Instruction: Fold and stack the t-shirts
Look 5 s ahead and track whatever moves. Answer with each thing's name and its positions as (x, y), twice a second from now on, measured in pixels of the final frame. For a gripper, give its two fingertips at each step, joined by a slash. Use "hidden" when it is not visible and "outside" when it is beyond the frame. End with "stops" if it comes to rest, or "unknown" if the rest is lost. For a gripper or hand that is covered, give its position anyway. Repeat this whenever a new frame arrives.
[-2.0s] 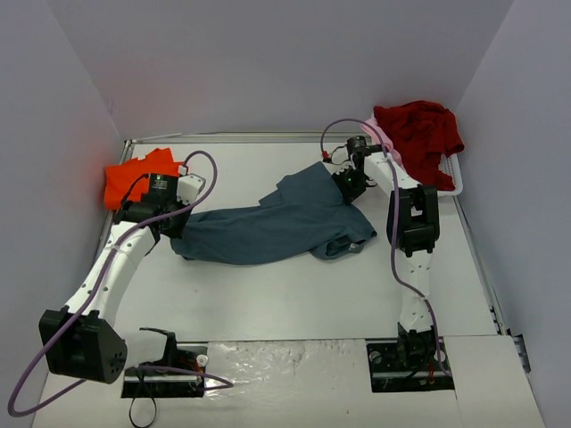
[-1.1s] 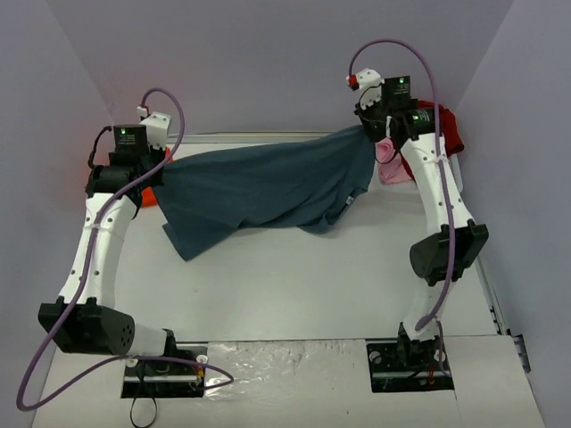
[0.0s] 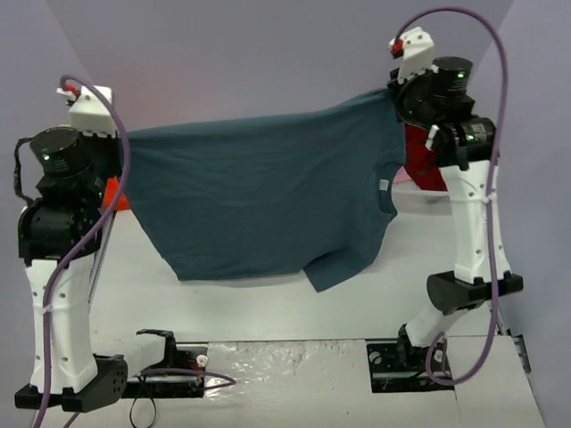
dark teal t-shirt: (269, 192) (274, 195) (266, 157) (275, 193) (281, 199) (288, 211) (291, 219) stops
left gripper: (119, 169)/(121, 169) (161, 161)/(163, 161) (144, 158)/(147, 158) (134, 206)/(136, 206) (113, 180)/(116, 180) (154, 166)/(164, 166) (182, 173)/(197, 174) (185, 193)/(200, 195) (187, 213)/(202, 216) (197, 207)/(208, 210) (207, 198)/(215, 200)
right gripper: (399, 119)/(401, 118) (366, 123)/(368, 122) (388, 127)/(391, 126) (411, 170)/(414, 169) (421, 125)/(423, 125) (372, 135)/(382, 131) (347, 158)/(361, 154) (356, 180)/(370, 175) (365, 201)/(378, 197) (362, 201)/(372, 197) (357, 198)/(364, 196)

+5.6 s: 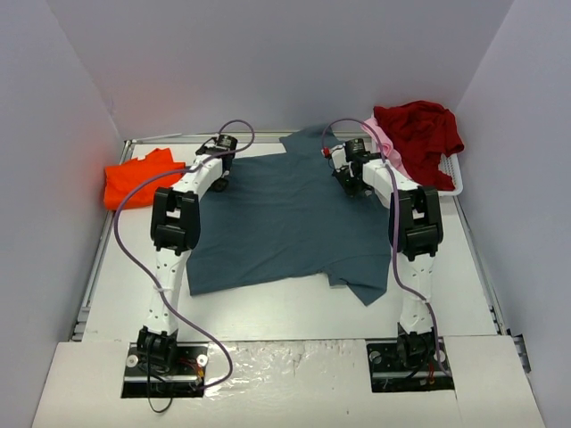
left gripper: (219, 188)/(222, 189) (221, 183)/(224, 184) (223, 179)/(226, 180) (224, 174)/(227, 175) (210, 158)/(223, 159) (181, 171)/(200, 173) (147, 218)/(163, 219) (149, 223)/(164, 223) stops
right gripper: (352, 194)/(355, 193) (353, 193)/(355, 192) (353, 192)/(356, 191) (353, 191)/(356, 190) (344, 190)/(355, 185) (341, 214)/(355, 211) (345, 261)/(360, 266) (329, 274)/(345, 284) (322, 276)/(336, 286) (323, 276)/(334, 283) (331, 273)/(335, 275)

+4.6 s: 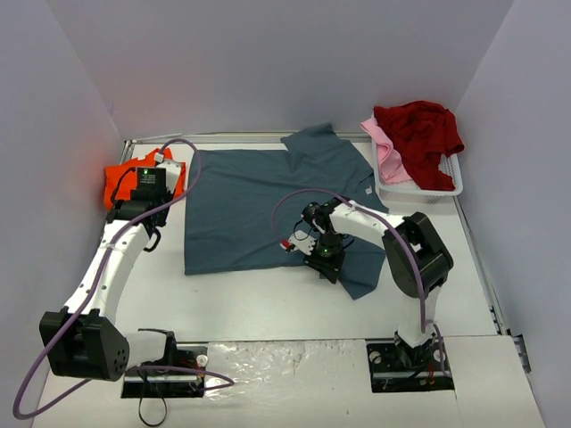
left gripper: (150, 226)/(165, 226) (151, 226)/(166, 227) (151, 226)/(167, 227) (151, 226)/(167, 227) (177, 245)/(192, 253) (178, 270)/(190, 282) (181, 279)/(190, 292) (184, 276)/(193, 288) (188, 274)/(195, 282) (190, 266)/(194, 269) (191, 253)/(193, 255)
right gripper: (323, 276)/(334, 283) (333, 271)/(335, 273) (333, 265)/(335, 267) (318, 270)/(332, 281) (344, 259)/(358, 266) (355, 251)/(368, 259) (358, 254)/(372, 245) (359, 254)/(372, 243) (360, 254)/(372, 243) (364, 257)/(378, 253) (373, 271)/(389, 276)

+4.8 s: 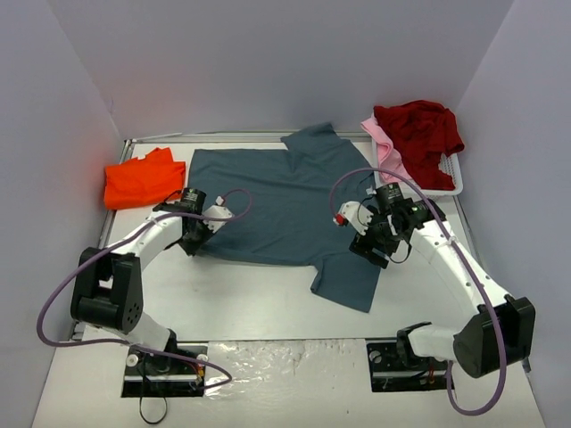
right gripper: (371, 262)/(385, 268) (375, 285)/(395, 288) (362, 301)/(381, 300) (350, 312)/(369, 311) (343, 318)/(363, 317) (340, 320)/(360, 319) (340, 317)/(360, 316) (339, 312)/(357, 312) (336, 308)/(350, 307) (338, 310)/(355, 311) (342, 318)/(361, 319)

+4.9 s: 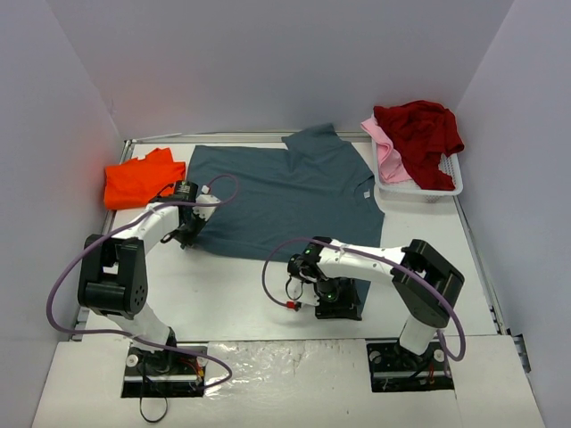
right gripper: (343, 317)/(361, 318) (342, 319)/(361, 321) (342, 321)/(361, 323) (344, 317)/(360, 319) (349, 312)/(360, 314) (355, 307)/(360, 310) (355, 302)/(359, 305) (355, 288)/(358, 290) (356, 281)/(359, 283) (350, 283)/(353, 285) (356, 293)/(358, 295)

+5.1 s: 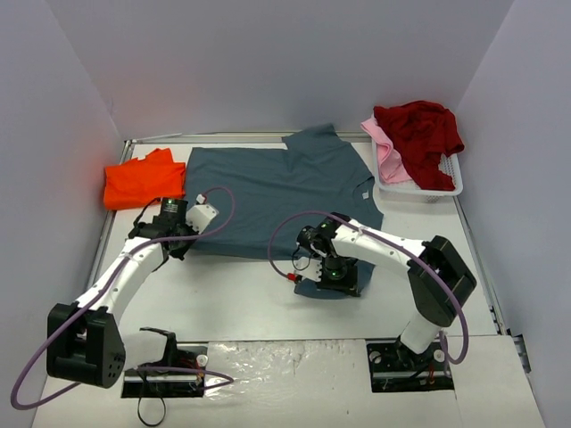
dark teal t-shirt: (289, 205) (285, 209) (284, 209) (283, 207) (280, 203) (279, 200) stops
left gripper: (178, 259)/(181, 260) (175, 271)/(178, 273) (174, 270)/(177, 271) (174, 267)/(177, 269) (175, 259)/(177, 261) (176, 253)/(178, 255) (177, 248)/(179, 249) (177, 245)/(180, 247) (176, 248)/(179, 250) (173, 255)/(176, 258) (170, 262)/(174, 266)
right gripper: (357, 294)/(360, 296) (360, 300)/(362, 301) (362, 268)/(365, 270) (362, 236)/(364, 238) (352, 214)/(354, 216) (347, 200)/(350, 202) (342, 188)/(345, 190) (339, 186)/(342, 187) stops

